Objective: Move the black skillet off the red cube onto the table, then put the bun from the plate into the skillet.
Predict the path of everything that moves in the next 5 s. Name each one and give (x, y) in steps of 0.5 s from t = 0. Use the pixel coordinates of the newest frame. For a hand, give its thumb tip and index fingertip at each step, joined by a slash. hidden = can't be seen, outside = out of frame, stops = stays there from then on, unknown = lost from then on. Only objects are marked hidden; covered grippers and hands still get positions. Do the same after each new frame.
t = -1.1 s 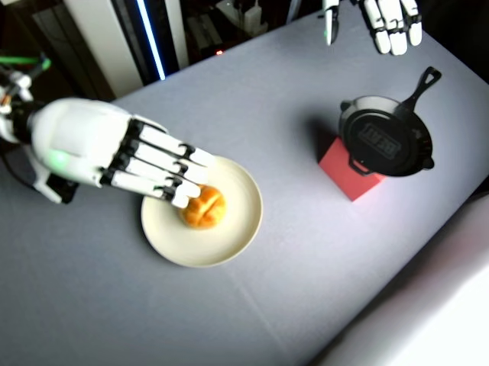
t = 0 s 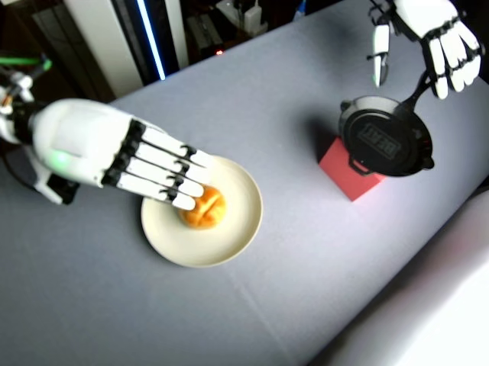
black skillet: (387, 133) (387, 133) (387, 133) (386, 131) (391, 110) (342, 83) (291, 68) (279, 85) (277, 101) (276, 106) (274, 112)
left robot hand: (166, 137)/(213, 162) (166, 138)/(212, 163) (168, 136)/(212, 163) (170, 133)/(212, 162) (171, 132)/(212, 162) (170, 135)/(210, 165) (171, 135)/(210, 166) (170, 135)/(209, 166) (170, 136)/(209, 168) (171, 139)/(212, 171) (171, 142)/(214, 175)
right robot hand: (379, 85)/(442, 97) (390, 102)/(435, 133) (393, 104)/(417, 117) (390, 98)/(410, 111) (390, 82)/(413, 94) (365, 61)/(384, 75) (331, 52)/(346, 68) (318, 65)/(331, 78) (312, 73)/(329, 85) (309, 68)/(334, 87) (306, 63)/(340, 89)

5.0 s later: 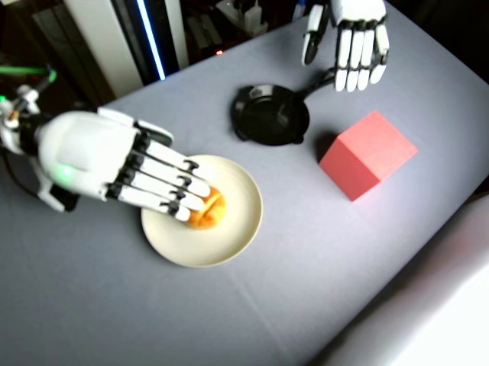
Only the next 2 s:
golden bun: (202, 207) (202, 207) hidden (239, 124) (265, 107)
left robot hand: (171, 142)/(214, 175) (186, 191)/(226, 198) (188, 172)/(228, 172) (227, 114)/(266, 110) (255, 88)/(302, 77)
right robot hand: (306, 63)/(340, 89) (298, 51)/(341, 76) (300, 48)/(345, 72) (311, 38)/(362, 62) (324, 26)/(379, 52)

